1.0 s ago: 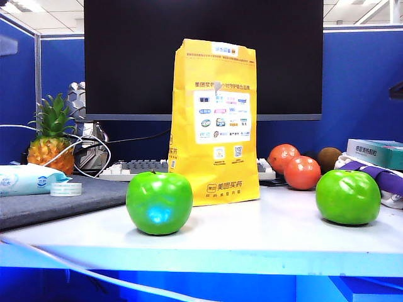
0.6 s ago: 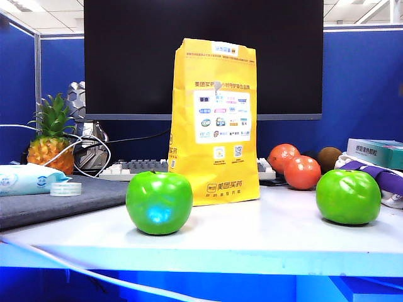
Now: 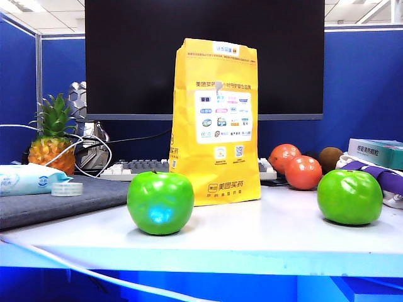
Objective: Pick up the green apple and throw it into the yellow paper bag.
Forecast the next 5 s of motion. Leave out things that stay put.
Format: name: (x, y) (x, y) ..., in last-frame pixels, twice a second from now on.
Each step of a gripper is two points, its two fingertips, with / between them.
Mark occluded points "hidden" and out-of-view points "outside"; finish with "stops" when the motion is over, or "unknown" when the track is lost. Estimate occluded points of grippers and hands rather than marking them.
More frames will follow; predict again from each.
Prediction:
green apple: (348, 197) (348, 197) (338, 198) (326, 181) (300, 118) (244, 42) (217, 14) hidden hidden hidden hidden
yellow paper bag: (215, 123) (215, 123) (215, 123) (215, 123) (215, 123) (215, 123) (215, 123) (225, 123) stops
left gripper: outside (109, 37)/(144, 18) (166, 46)/(200, 12) (182, 44)/(217, 10) (161, 30)/(199, 10) outside outside outside outside outside outside
right gripper: outside (362, 67)/(402, 72) (330, 145)/(374, 155) (311, 165)/(354, 174) (289, 107)/(324, 116) (234, 29)/(264, 45) (211, 1)/(239, 21) (217, 0)/(239, 9) outside outside outside

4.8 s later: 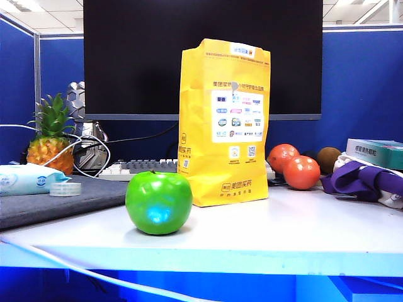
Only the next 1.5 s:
right gripper: outside (328, 19)/(379, 13) (337, 61)/(390, 57) (360, 87)/(402, 85)

